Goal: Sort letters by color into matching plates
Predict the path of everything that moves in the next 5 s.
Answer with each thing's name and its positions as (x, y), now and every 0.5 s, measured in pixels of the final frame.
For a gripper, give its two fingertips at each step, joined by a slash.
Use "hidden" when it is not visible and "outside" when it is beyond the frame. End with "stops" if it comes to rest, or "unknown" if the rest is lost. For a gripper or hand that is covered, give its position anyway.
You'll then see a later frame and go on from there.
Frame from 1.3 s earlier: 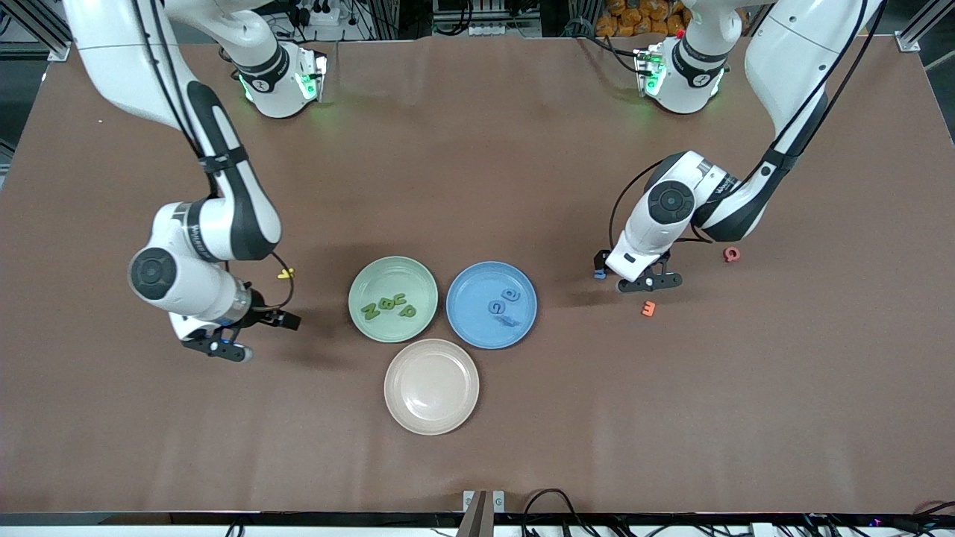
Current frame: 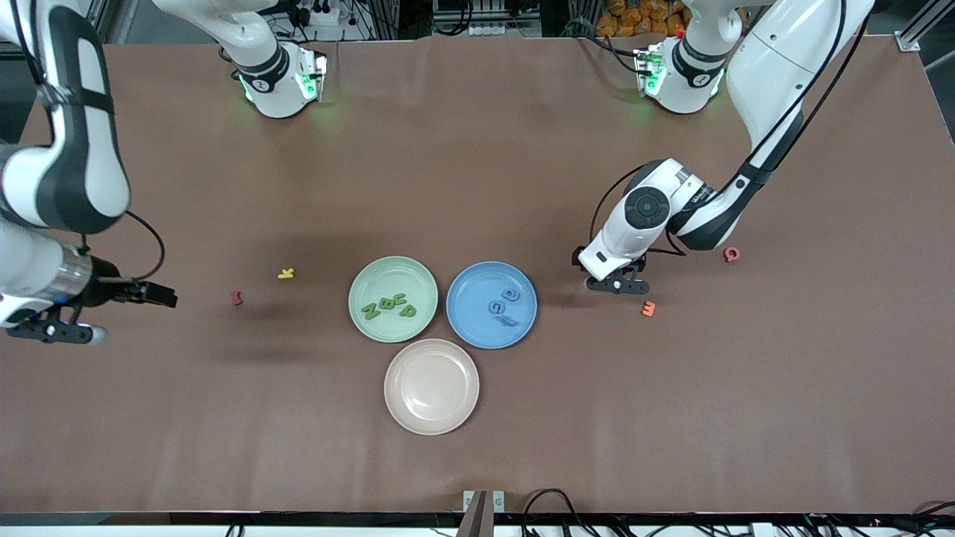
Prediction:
robot's left gripper: (583, 269)/(621, 272) (588, 271)/(615, 272) (593, 272)/(604, 272) (585, 283)/(596, 282) (559, 288)/(570, 286) (505, 273)/(516, 270) (480, 268)/(492, 265) (478, 274)/(516, 268) (531, 288)/(573, 287) (619, 301)/(666, 301) (725, 295)/(774, 299)
robot's right gripper: (127, 297)/(174, 301) (82, 242)/(134, 246) (49, 189)/(105, 195) (49, 189)/(104, 196) (49, 195)/(105, 203) (51, 200)/(109, 208) (50, 204)/(108, 212) (57, 205)/(115, 213) stops

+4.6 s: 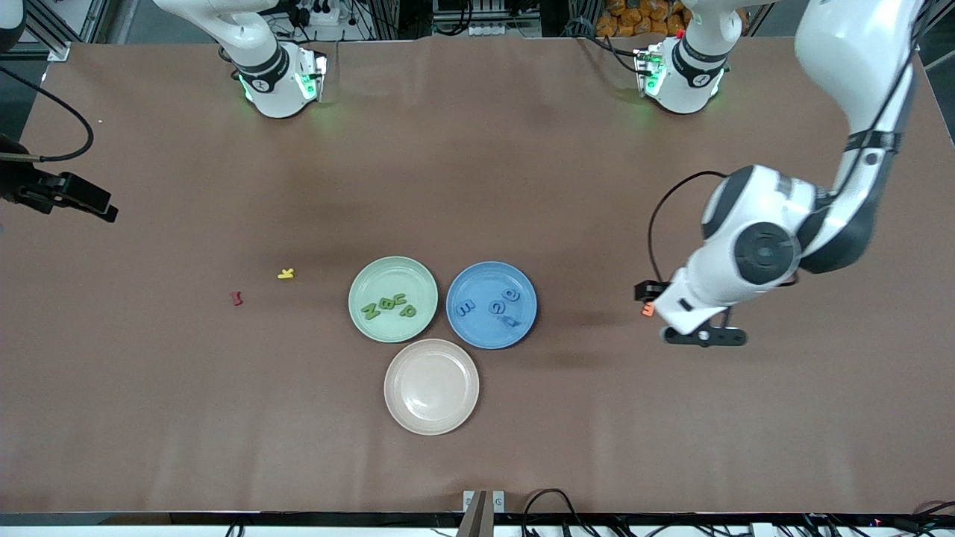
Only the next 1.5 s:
robot's left gripper: (645, 300)/(692, 301) (742, 290)/(791, 294) (736, 253)/(787, 257) (760, 220)/(812, 222)

